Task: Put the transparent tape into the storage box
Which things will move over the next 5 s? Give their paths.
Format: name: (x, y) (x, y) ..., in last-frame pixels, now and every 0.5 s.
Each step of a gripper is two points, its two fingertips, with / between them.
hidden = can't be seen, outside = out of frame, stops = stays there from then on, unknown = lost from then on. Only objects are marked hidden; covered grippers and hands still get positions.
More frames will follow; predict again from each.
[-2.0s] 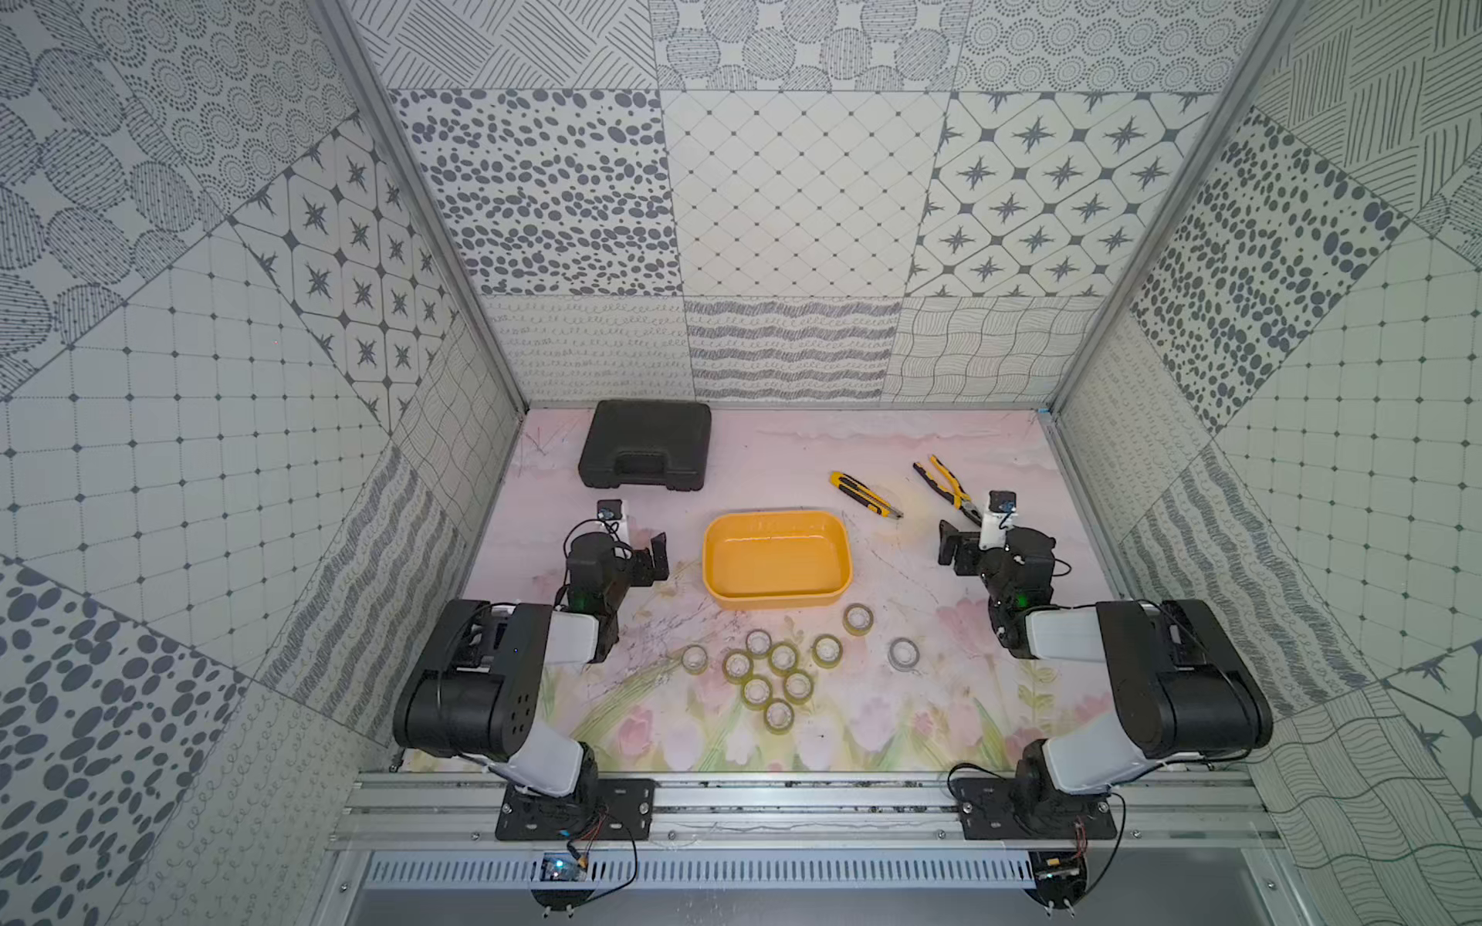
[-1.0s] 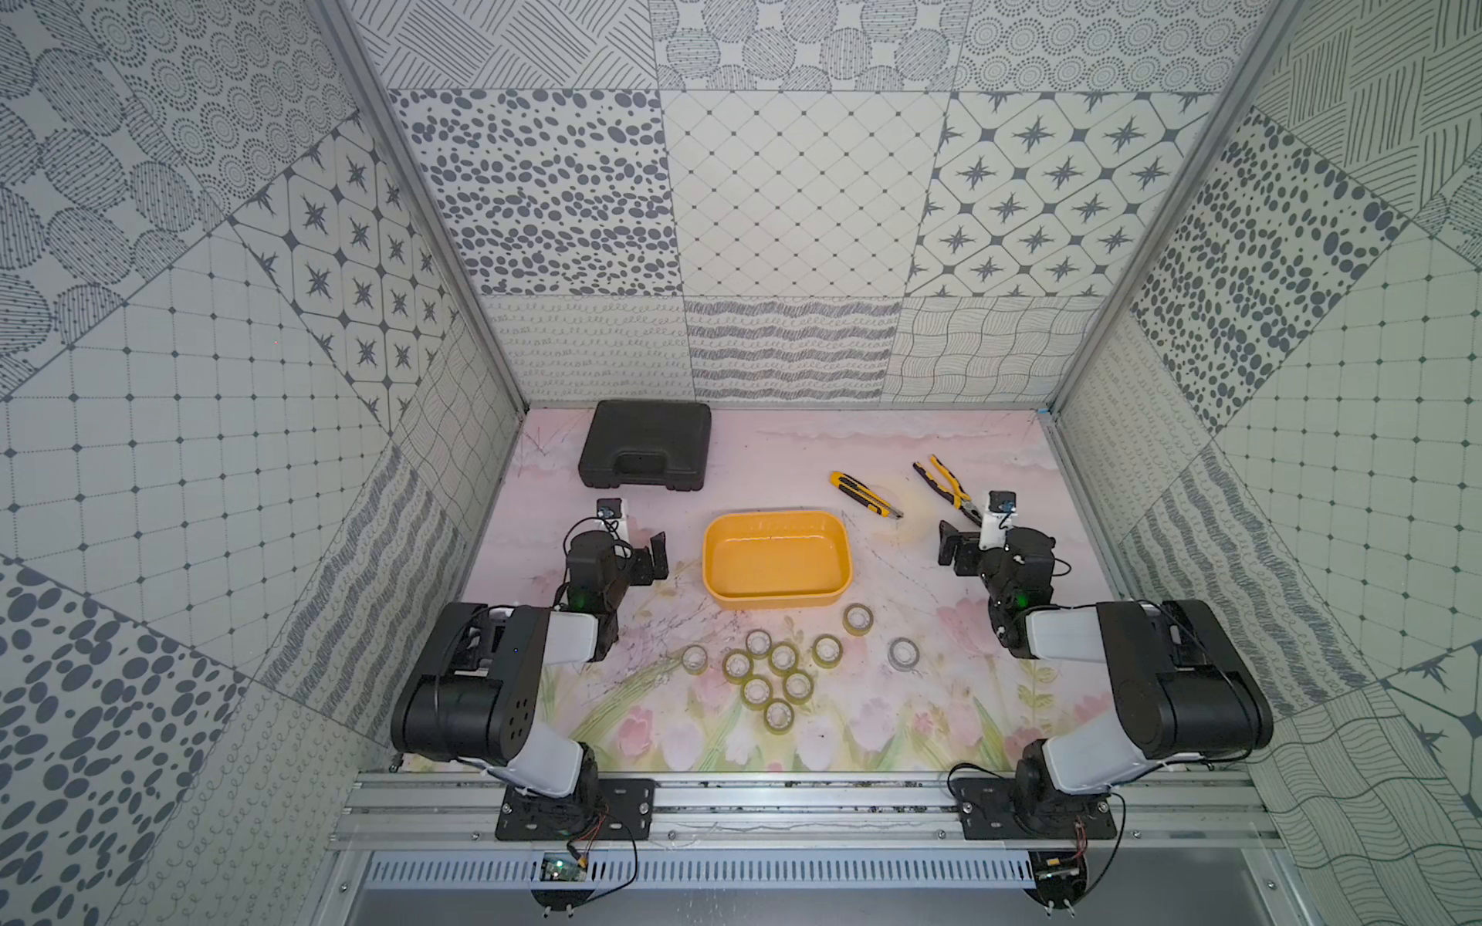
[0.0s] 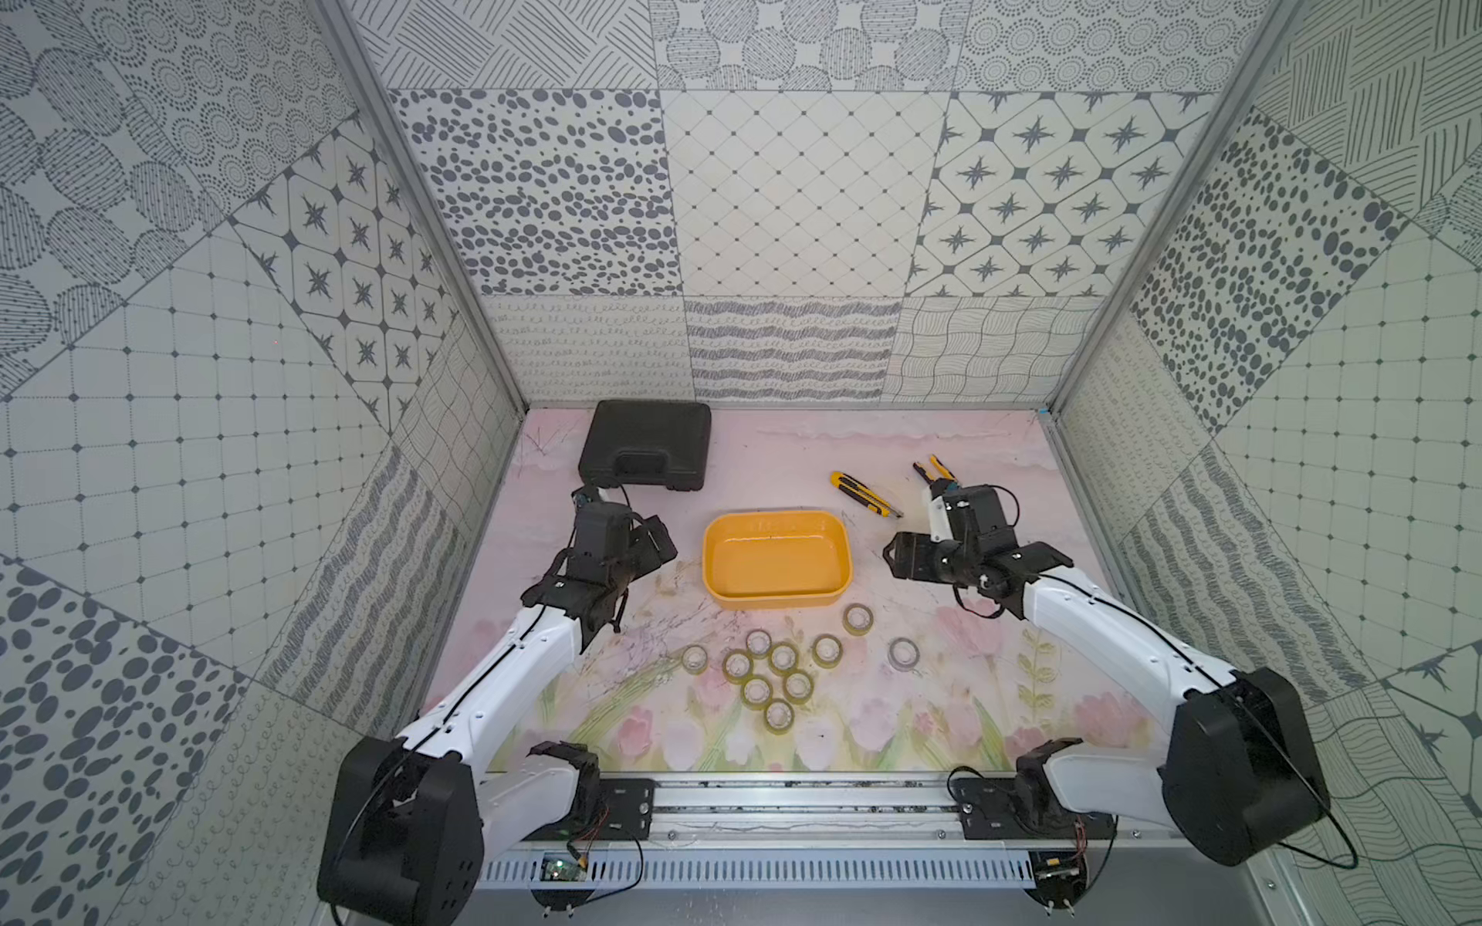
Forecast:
transparent tape roll: (859, 618) (859, 618) (859, 618) (861, 618) (868, 615) (882, 604) (866, 551) (809, 547) (766, 565) stops
left gripper: (660, 519)/(676, 553) (661, 526)/(677, 561) (663, 528)/(679, 563) (664, 526)/(681, 561) (662, 517)/(680, 554) (662, 505)/(678, 542) (679, 475)/(689, 512) (685, 476)/(691, 517) stops
right gripper: (889, 539)/(889, 572) (871, 572)/(866, 603) (864, 583)/(860, 613) (866, 597)/(865, 623) (874, 604)/(874, 620) (882, 595)/(882, 611) (866, 544)/(868, 560) (809, 537)/(811, 553) (769, 551)/(771, 567) (757, 538)/(757, 560) (770, 516)/(770, 543)

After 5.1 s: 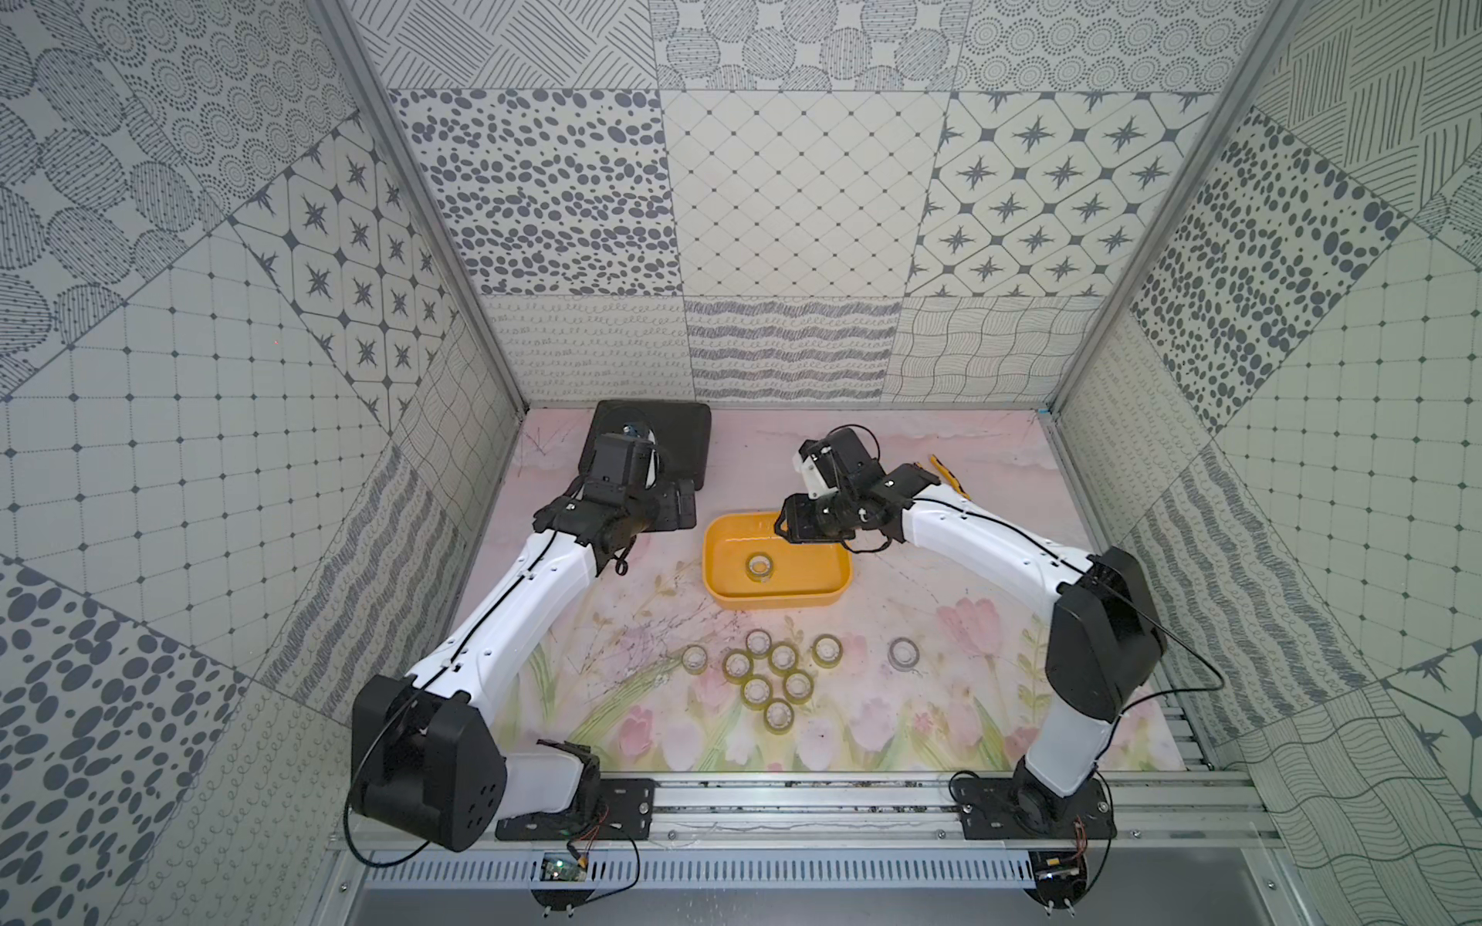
transparent tape roll: (903, 653) (903, 653) (903, 653) (903, 653) hidden hidden hidden hidden hidden hidden (797, 569)
left gripper: (692, 482)/(695, 523) (698, 484)/(700, 526) (699, 484)/(701, 526) (697, 484)/(699, 526) (697, 484)/(697, 525) (695, 482)/(697, 524) (692, 482)/(695, 523) (661, 474)/(671, 515) (659, 472)/(668, 512) (663, 473)/(672, 514) (670, 476)/(679, 517)
right gripper: (780, 509)/(780, 537) (845, 556)/(847, 588) (875, 613)/(880, 648) (875, 631)/(882, 665) (873, 646)/(880, 667) (873, 646)/(880, 667) (871, 609)/(878, 630) (822, 540)/(828, 561) (782, 545)/(789, 566) (775, 550)/(782, 573) (768, 547)/(774, 579)

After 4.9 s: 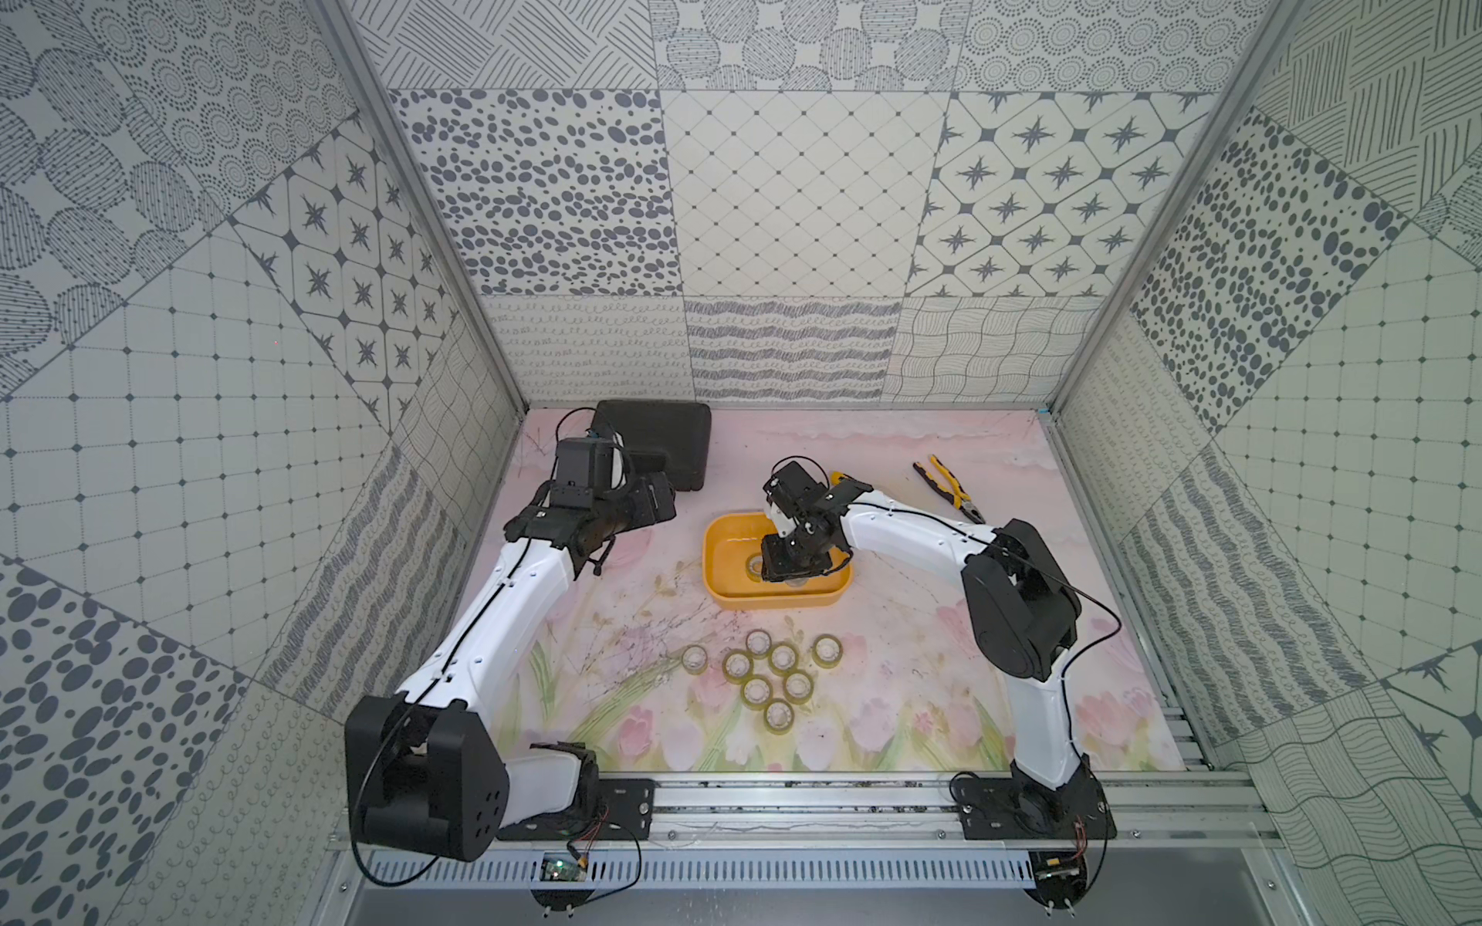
transparent tape roll: (827, 651) (827, 651) (827, 651) (827, 651) (827, 651) (828, 651) (834, 651) (834, 632) (834, 595) (839, 569) (841, 562)
left gripper: (667, 475)/(676, 516) (693, 483)/(697, 521) (706, 488)/(708, 523) (703, 488)/(706, 523) (702, 488)/(704, 523) stops
right gripper: (762, 546)/(766, 579) (810, 550)/(820, 582) (847, 585)/(858, 618) (841, 624)/(850, 654) (831, 636)/(838, 664) (830, 641)/(837, 664) (834, 644)/(839, 660) (838, 625)/(843, 643) (839, 588)/(843, 604) (842, 560)/(846, 576) (845, 553)/(848, 569)

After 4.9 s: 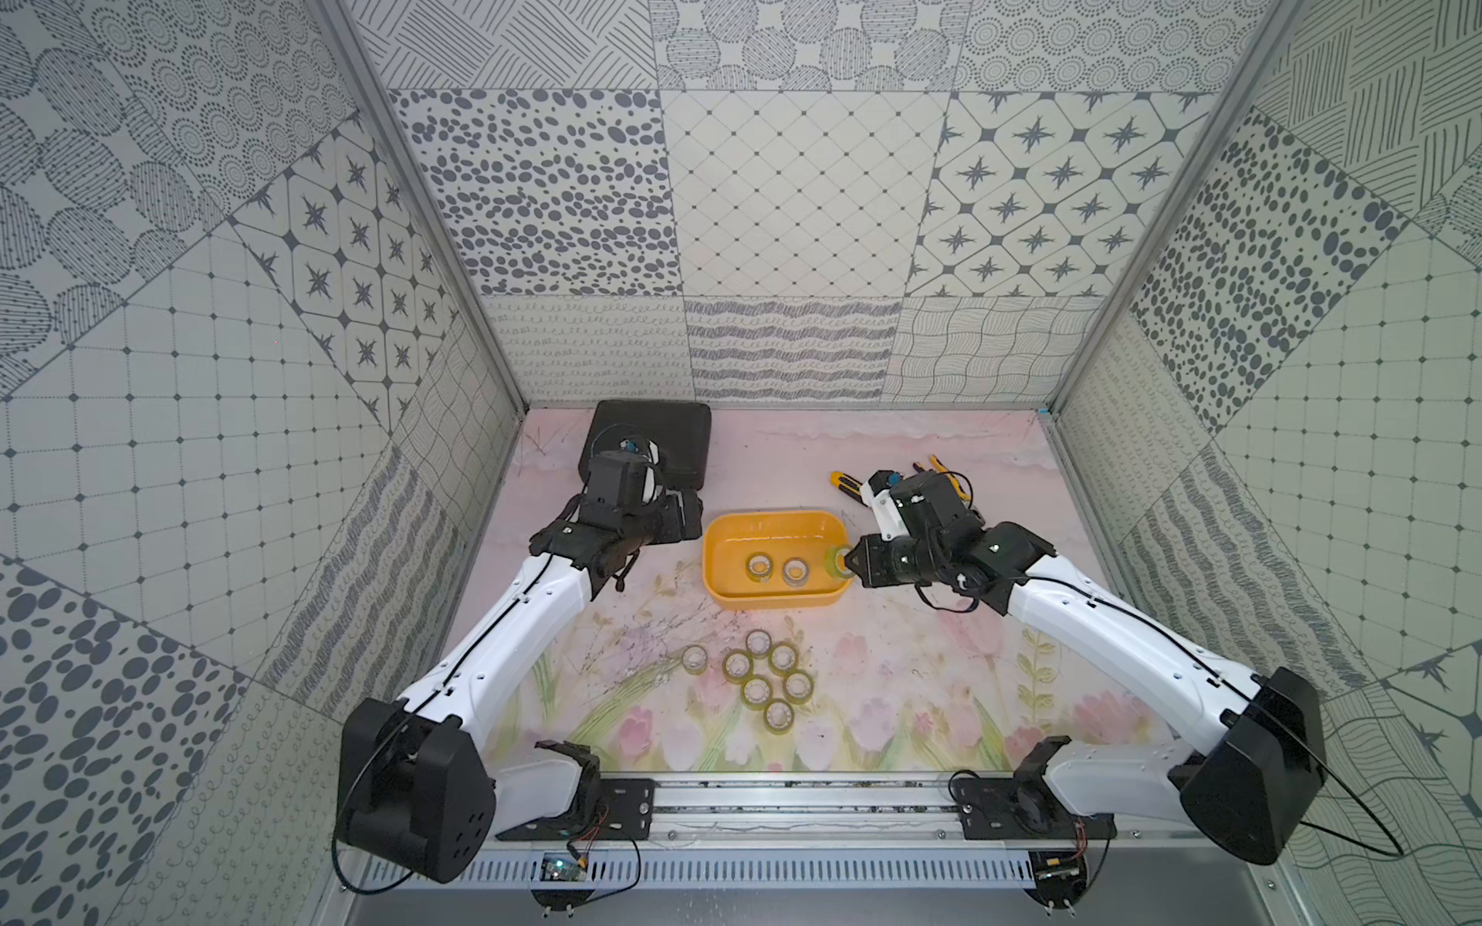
transparent tape roll: (841, 563) (842, 559) (834, 551) (826, 543) (813, 536) (812, 538) hidden (820, 546) stops
right gripper: (845, 553)/(848, 569) (845, 551)/(849, 568) (836, 544)/(841, 560) (828, 536)/(833, 552) (816, 529)/(820, 545) (805, 528)/(812, 546) (807, 522)/(814, 550) (826, 526)/(833, 556) (848, 548)/(856, 581) (856, 564)/(867, 599) (857, 569)/(868, 607)

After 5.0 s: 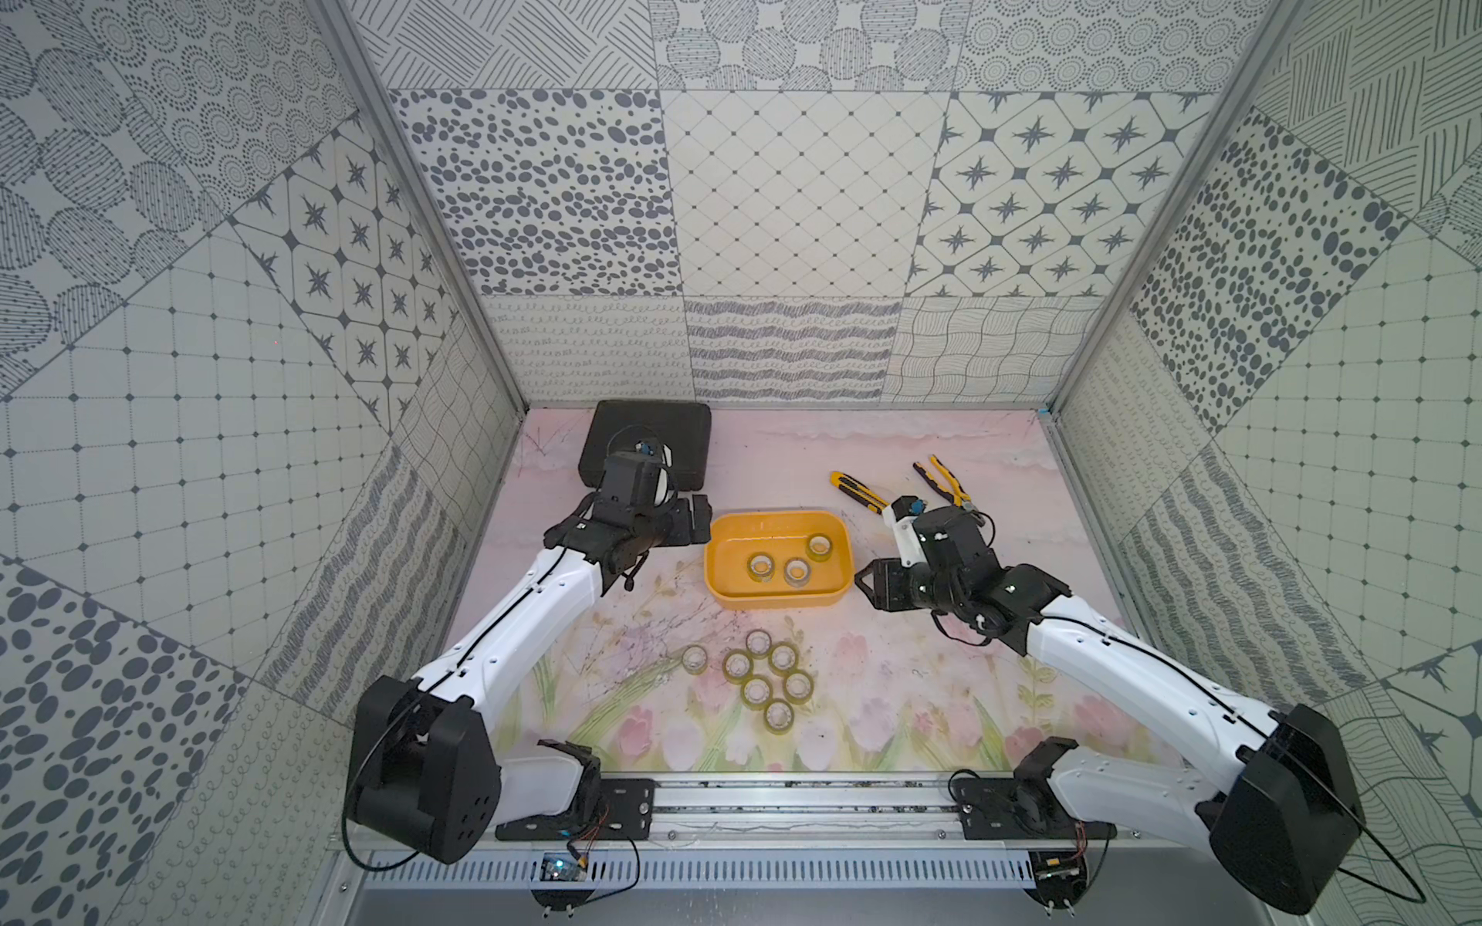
transparent tape roll: (797, 685) (797, 685) (797, 685) (797, 685) (797, 685) (801, 686) (817, 690) (817, 690) (817, 693) (828, 694) (843, 667)
left gripper: (706, 498)/(709, 539) (706, 495)/(709, 537) (697, 484)/(702, 523) stops
right gripper: (857, 569)/(868, 607) (859, 581)/(875, 616) (852, 634)/(871, 667) (813, 678)/(829, 708) (799, 674)/(814, 705) (808, 679)/(820, 706) (837, 680)/(850, 714) (816, 678)/(825, 709) (819, 686)/(828, 712) (830, 688)/(838, 710) (845, 662)/(852, 681)

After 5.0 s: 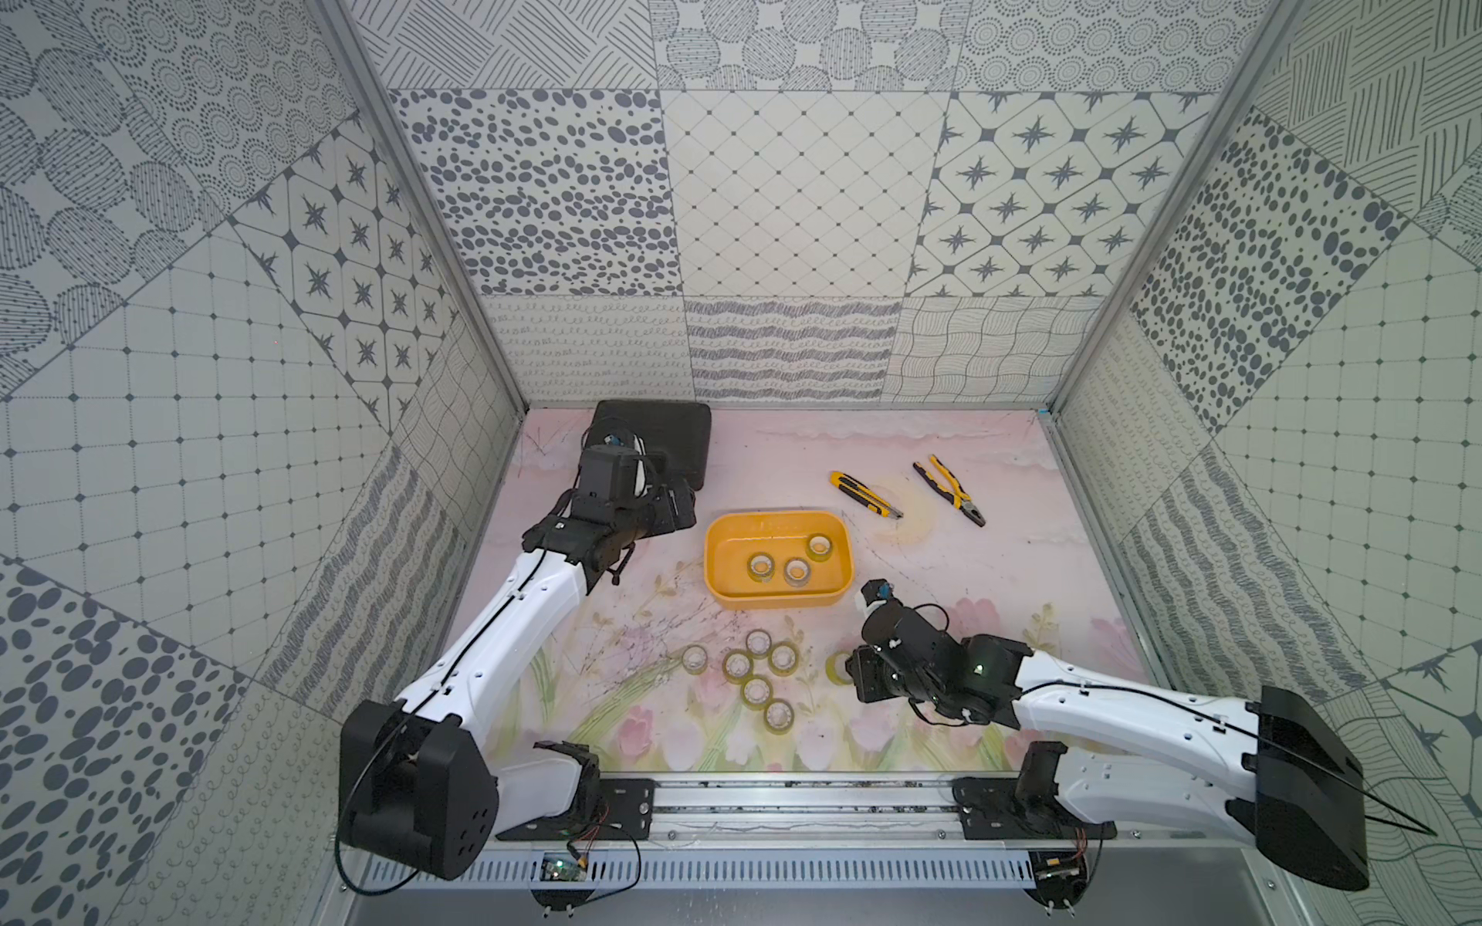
transparent tape roll: (843, 667) (800, 611) (757, 555) (740, 547) stops
left gripper: (688, 482)/(695, 523) (688, 482)/(695, 523) (688, 482)/(695, 523) (689, 482)/(696, 522) (691, 482)/(698, 521) (702, 487)/(703, 523) (706, 487)/(704, 521) (684, 471)/(691, 510) (696, 480)/(697, 519) (707, 518)/(701, 557) (704, 547)/(701, 583)
right gripper: (845, 662)/(852, 681) (802, 604)/(808, 623) (759, 546)/(764, 565) (749, 535)/(755, 558) (754, 533)/(761, 562) (801, 586)/(814, 614) (803, 605)/(819, 633) (803, 603)/(819, 632) (814, 619)/(830, 652) (819, 637)/(837, 671) (812, 657)/(829, 688)

